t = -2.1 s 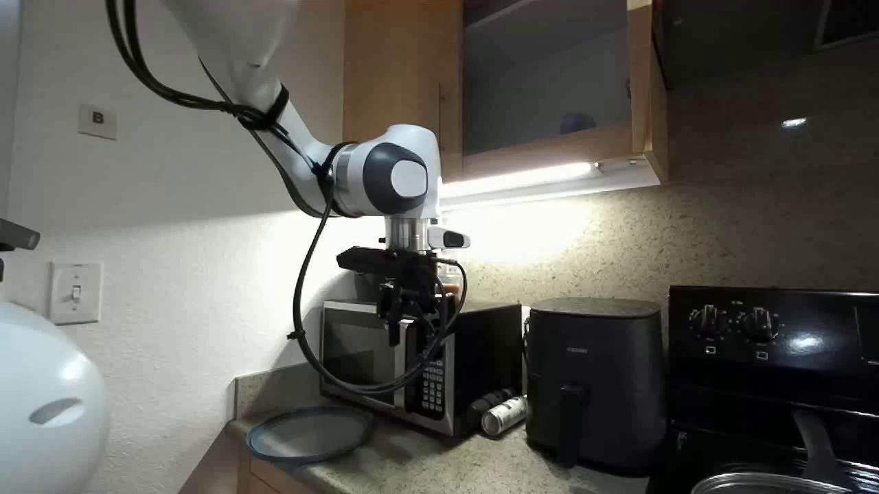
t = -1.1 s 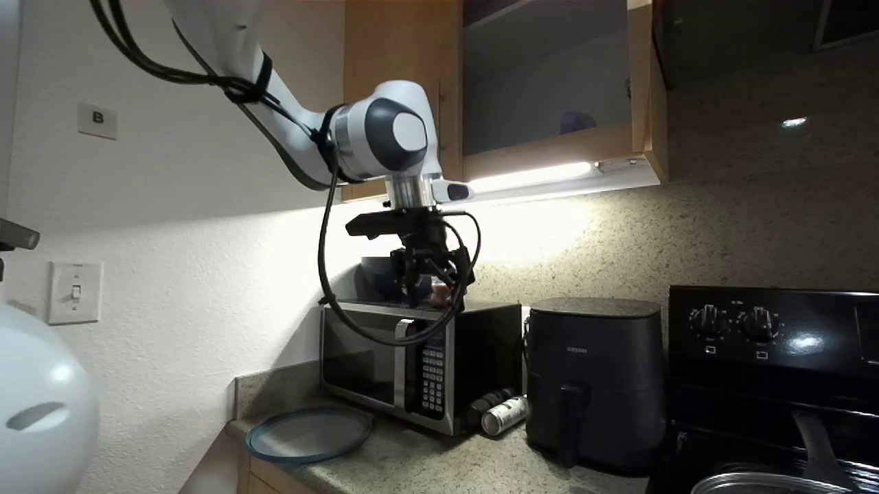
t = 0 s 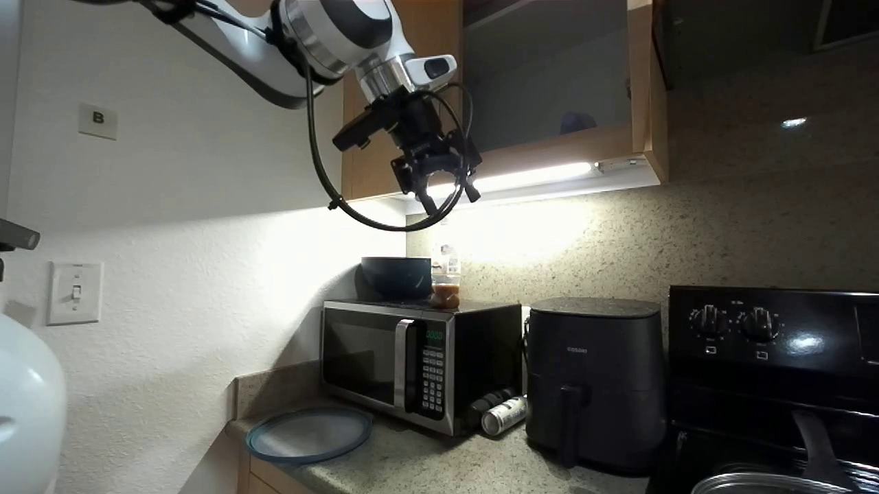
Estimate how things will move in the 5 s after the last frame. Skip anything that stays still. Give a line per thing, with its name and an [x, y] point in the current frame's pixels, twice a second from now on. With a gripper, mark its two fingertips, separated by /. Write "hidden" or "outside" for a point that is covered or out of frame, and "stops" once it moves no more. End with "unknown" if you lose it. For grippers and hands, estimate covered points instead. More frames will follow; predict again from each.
gripper: [475, 200]/[436, 212] [522, 119]/[482, 141] [542, 93]/[504, 118] [543, 85]/[505, 110] [559, 47]/[521, 74] [561, 48]/[522, 74] [580, 62]/[541, 82] [587, 70]/[549, 86] [584, 79]/[547, 95] [588, 97]/[552, 110] [589, 102]/[553, 115]

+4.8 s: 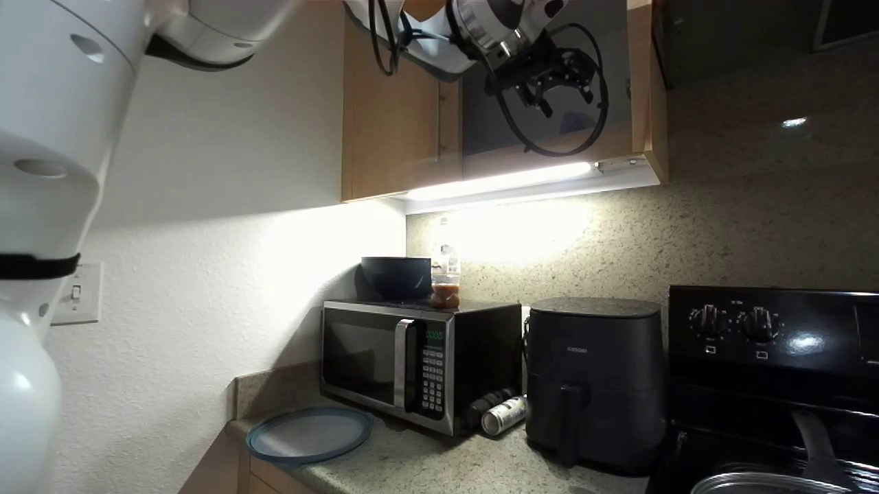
small blue-purple object: [577, 126] [577, 126] [580, 125] [581, 124] [582, 124] [583, 124] [579, 126] [571, 126] [563, 126] stops
gripper: [590, 100]/[553, 114] [593, 114]/[557, 124] [602, 119]/[565, 129] [586, 115]/[557, 122] [577, 116]/[564, 117] [581, 117]/[579, 117] [590, 115]/[570, 119] [596, 110]/[560, 117] [596, 109]/[558, 116] [581, 93]/[544, 100] [572, 106]/[536, 112]

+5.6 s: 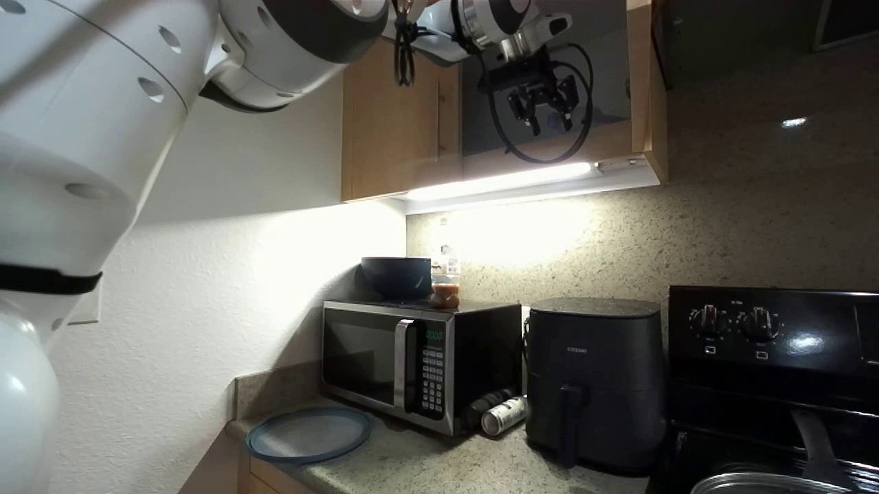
small blue-purple object: [554, 126] [553, 125] [556, 126] [560, 126] [563, 126] [563, 126] [563, 126] [571, 123] [589, 120] [608, 116] [613, 114]
gripper: [569, 128]/[540, 133] [563, 132]/[551, 134] [558, 130]/[556, 130] [567, 125]/[549, 128] [560, 119]/[527, 127] [565, 114]/[536, 127] [569, 119]/[542, 132] [591, 120]/[567, 132] [592, 122]/[581, 127] [594, 86]/[593, 87] [606, 50]/[604, 52]

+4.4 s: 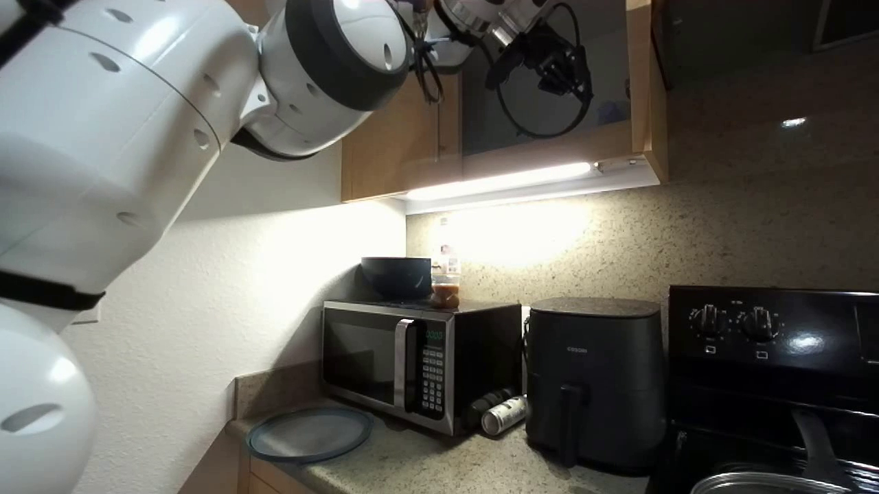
small blue-purple object: [607, 117] [612, 115] [613, 114] [605, 117] [599, 119] [595, 120] [592, 120] [591, 121] [591, 121] [585, 121] [580, 119]
gripper: [591, 99]/[591, 99] [603, 52]/[603, 53] [611, 47]/[601, 56] [610, 52]/[591, 68] [606, 92]/[577, 106] [609, 100]/[579, 113] [608, 102]/[574, 117] [602, 107]/[566, 120] [603, 112]/[566, 125] [601, 120]/[568, 130] [593, 131]/[579, 135]

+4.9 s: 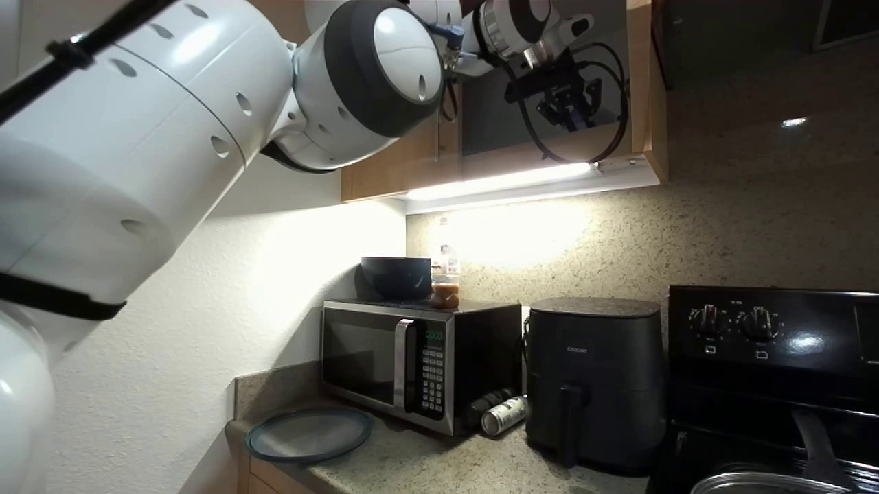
small blue-purple object: [580, 119] [580, 119] [604, 118] [613, 117] [611, 115] stops
gripper: [594, 130]/[577, 135] [589, 131]/[584, 132] [591, 116]/[567, 127] [592, 103]/[555, 122] [607, 88]/[569, 108] [627, 90]/[587, 111] [625, 95]/[585, 115] [609, 102]/[571, 120] [617, 101]/[579, 119] [618, 102]/[579, 120] [622, 109]/[584, 123]

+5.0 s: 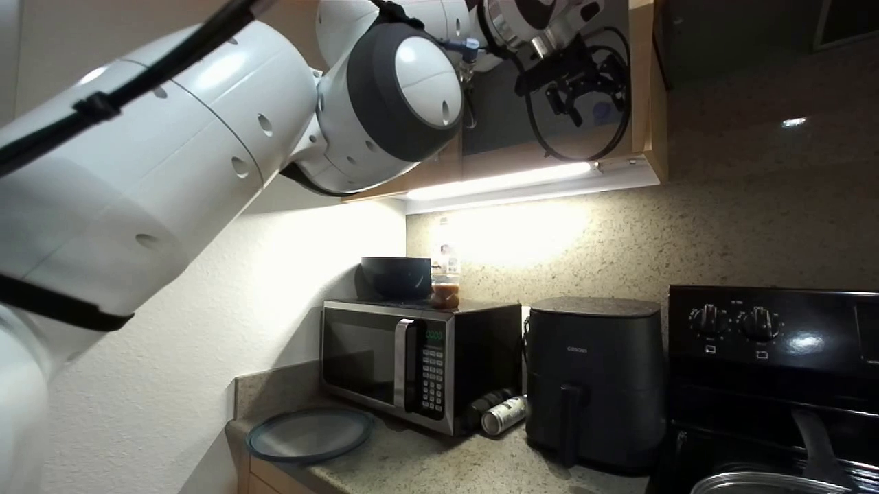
small blue-purple object: [604, 115] [605, 114] [608, 115] [603, 117] [590, 119] [580, 119] [575, 118] [574, 117] [574, 117] [577, 113] [579, 110]
gripper: [622, 109]/[584, 123] [623, 102]/[594, 111] [618, 107]/[609, 109] [597, 111]/[596, 112] [582, 106]/[564, 111] [587, 90]/[552, 104] [594, 80]/[557, 98] [586, 100]/[550, 116] [591, 112]/[555, 127] [601, 106]/[573, 119] [598, 109]/[584, 116]

